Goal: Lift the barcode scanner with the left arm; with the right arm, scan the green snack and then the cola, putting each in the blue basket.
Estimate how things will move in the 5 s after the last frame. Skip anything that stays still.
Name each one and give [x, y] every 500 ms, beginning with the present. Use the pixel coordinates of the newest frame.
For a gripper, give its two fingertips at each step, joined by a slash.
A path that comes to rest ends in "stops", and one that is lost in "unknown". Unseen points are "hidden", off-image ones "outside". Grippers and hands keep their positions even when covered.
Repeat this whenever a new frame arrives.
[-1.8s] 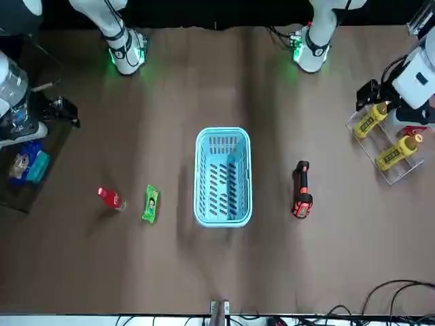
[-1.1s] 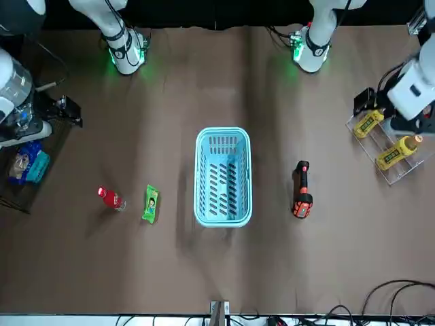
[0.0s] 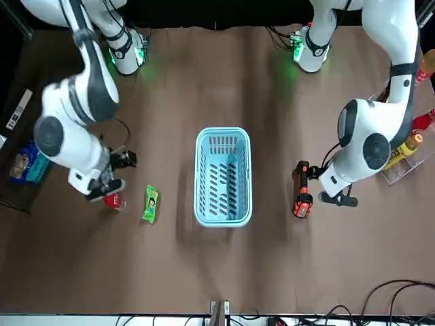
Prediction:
green snack packet: [151, 204] [151, 204] [151, 204] [151, 204] [151, 204] [151, 202] [152, 192] [154, 179] [161, 176] [170, 178] [179, 180]
black and red barcode scanner: [302, 190] [302, 190] [302, 190] [302, 190] [302, 190] [302, 190] [302, 190] [302, 190] [299, 178] [294, 160] [290, 142]
left gripper: [135, 166]/[134, 156] [150, 186]/[149, 178] [153, 194]/[146, 189] [155, 200]/[144, 198] [155, 200]/[145, 198] [154, 198]/[149, 197] [154, 191]/[151, 188] [156, 178]/[153, 174] [163, 174]/[160, 171] [172, 176]/[169, 173] [181, 178]/[178, 175]
right gripper: [302, 177]/[303, 168] [299, 181]/[307, 175] [296, 182]/[307, 178] [294, 183]/[307, 180] [294, 184]/[308, 181] [295, 184]/[308, 181] [296, 184]/[307, 182] [296, 184]/[306, 182] [293, 172]/[301, 170] [288, 156]/[295, 152] [283, 139]/[289, 134]

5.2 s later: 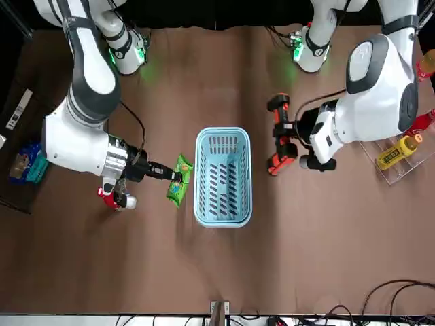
green snack packet: [179, 180] [187, 175] [202, 163] [202, 163] [202, 163] [202, 163] [208, 160] [220, 172] [220, 185] [226, 196] [227, 183]
black and red barcode scanner: [281, 134] [255, 132] [232, 140] [226, 135] [229, 135] [234, 137] [259, 153] [256, 151] stops
left gripper: [182, 179]/[179, 175] [188, 173]/[186, 170] [204, 162]/[202, 158] [204, 162]/[202, 158] [204, 162]/[202, 158] [204, 162]/[202, 158] [209, 158]/[207, 156] [222, 171]/[220, 167] [222, 184]/[220, 181] [220, 192]/[218, 186] [200, 196]/[199, 192]
right gripper: [275, 132]/[280, 127] [249, 131]/[253, 126] [225, 141]/[228, 136] [219, 137]/[223, 132] [222, 137]/[226, 132] [227, 138]/[231, 133] [252, 156]/[256, 150] [249, 153]/[253, 147] [247, 151]/[251, 146] stops

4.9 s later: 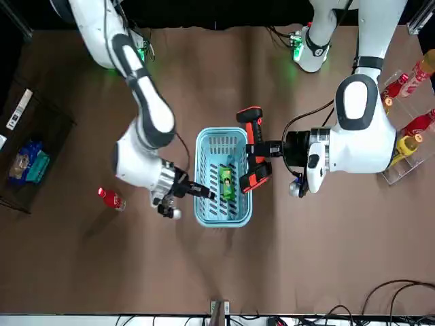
red cola bottle: [111, 199] [111, 199] [111, 199] [111, 199] [111, 199] [112, 199] [112, 198] [113, 197] [118, 192] [136, 185] [160, 167]
left gripper: [214, 198]/[213, 194] [160, 191]/[159, 187] [120, 194]/[120, 189] [108, 193]/[108, 187] [107, 193]/[108, 187] [107, 194]/[108, 188] [107, 195]/[108, 189] [107, 197]/[109, 191] [111, 192]/[113, 185] [127, 183]/[128, 176] [145, 165]/[148, 157]

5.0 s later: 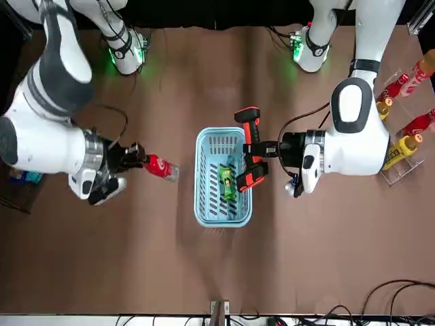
red cola bottle: [160, 167] [180, 164] [201, 160] [207, 160] [206, 160] [204, 161] [204, 160] [209, 151] [213, 145] [215, 149] [216, 158]
black and red barcode scanner: [251, 149] [248, 147] [245, 145] [242, 141] [237, 137] [236, 136] [245, 144] [273, 161] [300, 174] [310, 179] [305, 179]
left gripper: [145, 165]/[148, 157] [165, 160]/[168, 151] [184, 155]/[188, 146] [189, 155]/[194, 146] [188, 155]/[194, 146] [187, 156]/[192, 147] [187, 155]/[193, 146] [197, 147]/[202, 140] [209, 143]/[213, 137] [213, 148]/[218, 143] [214, 156]/[220, 151]
right gripper: [244, 151]/[247, 145] [242, 147]/[246, 142] [239, 144]/[244, 139] [236, 139]/[242, 134] [232, 134]/[238, 129] [230, 133]/[237, 128] [239, 141]/[244, 136] [267, 159]/[272, 153] [293, 173]/[300, 168] [301, 180]/[311, 176] [298, 181]/[308, 178]

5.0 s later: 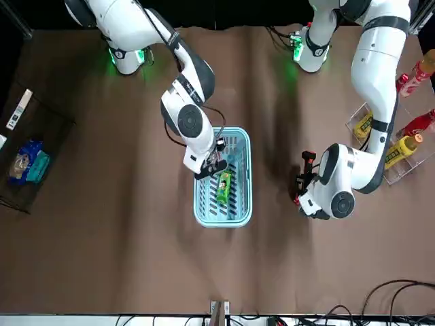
left gripper: [214, 156]/[220, 151] [213, 157]/[220, 153] [213, 158]/[220, 153] [213, 158]/[221, 153] [212, 156]/[224, 151] [212, 156]/[225, 151] [186, 168]/[194, 160] [152, 183]/[156, 171] [123, 183]/[124, 170] [101, 162]/[102, 149] [78, 141]/[80, 129]
right gripper: [298, 181]/[308, 178] [295, 181]/[309, 179] [307, 177]/[312, 170] [338, 129]/[340, 115] [347, 113]/[348, 97] [346, 115]/[347, 100] [350, 120]/[350, 105] [355, 125]/[355, 110] stops

